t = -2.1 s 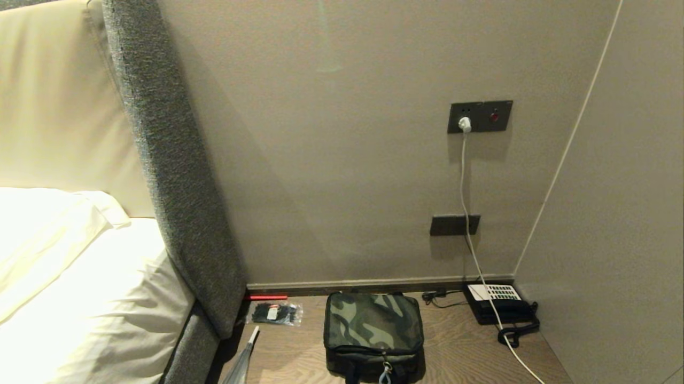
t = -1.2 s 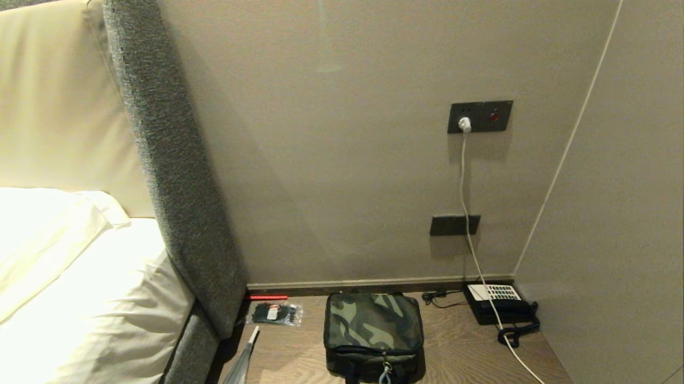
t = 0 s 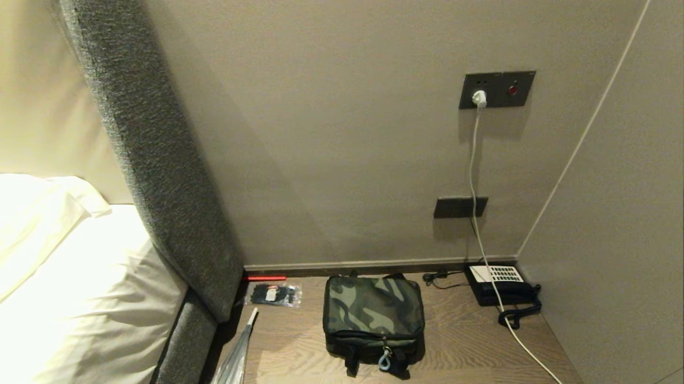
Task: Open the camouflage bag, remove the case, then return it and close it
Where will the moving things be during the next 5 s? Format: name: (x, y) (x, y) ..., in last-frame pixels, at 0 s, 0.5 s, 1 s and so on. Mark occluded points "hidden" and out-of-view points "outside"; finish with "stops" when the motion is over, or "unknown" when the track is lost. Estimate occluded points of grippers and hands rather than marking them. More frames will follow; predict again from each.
camouflage bag: (374, 319) (374, 304) (374, 289) (375, 274) (376, 260) (378, 246) (380, 232) (382, 220) (384, 213) stops

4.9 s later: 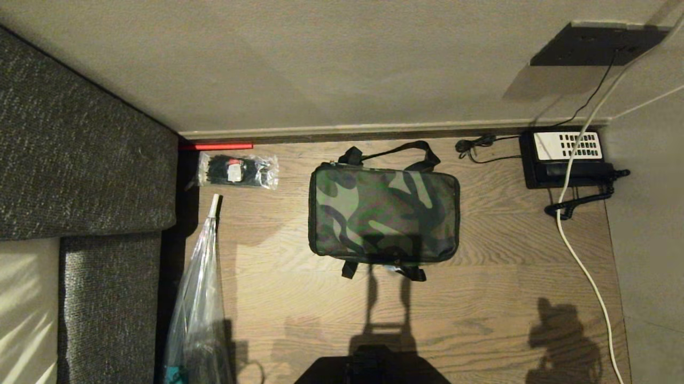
robot's right gripper: outside outside (578, 309) (466, 285) (426, 287) (415, 290) (406, 283) (399, 278) (397, 278) (397, 275) (408, 281)

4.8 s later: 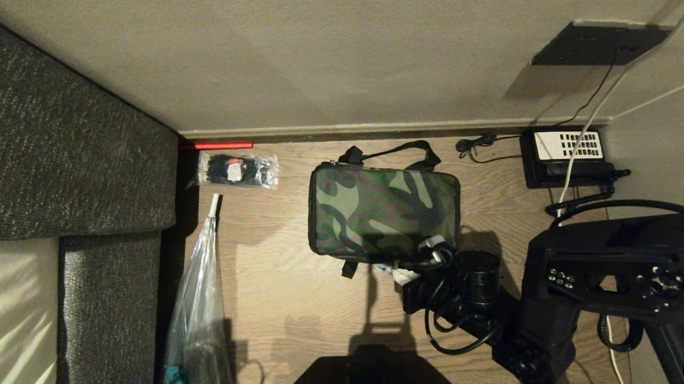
robot's right gripper: (401, 279) (420, 283) (443, 266) (463, 261) (478, 263) (496, 266) (487, 271) (465, 282) (450, 278) (448, 274) (448, 271)

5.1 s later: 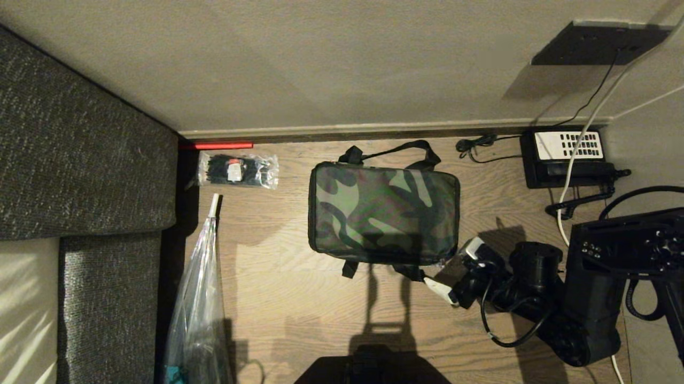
robot's right gripper: (448, 272) (447, 274) (448, 274) (466, 268) (487, 257) (491, 247) (489, 250) (489, 241) (492, 236) (477, 256) (453, 263)

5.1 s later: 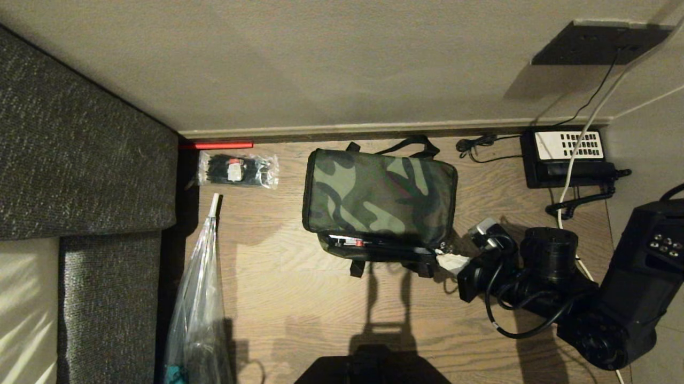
robot's right gripper: (450, 265) (467, 254) (497, 250) (497, 252) (494, 242) (492, 218) (489, 210) (485, 197) (484, 191) (482, 189) (480, 181)

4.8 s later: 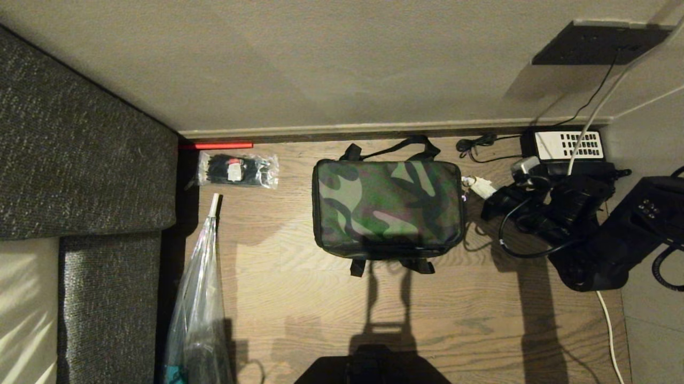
robot's right gripper: (481, 185) (480, 173) (480, 160) (478, 152) (478, 160) (481, 164) (492, 180) (498, 198) (473, 199) (454, 206) (447, 211)

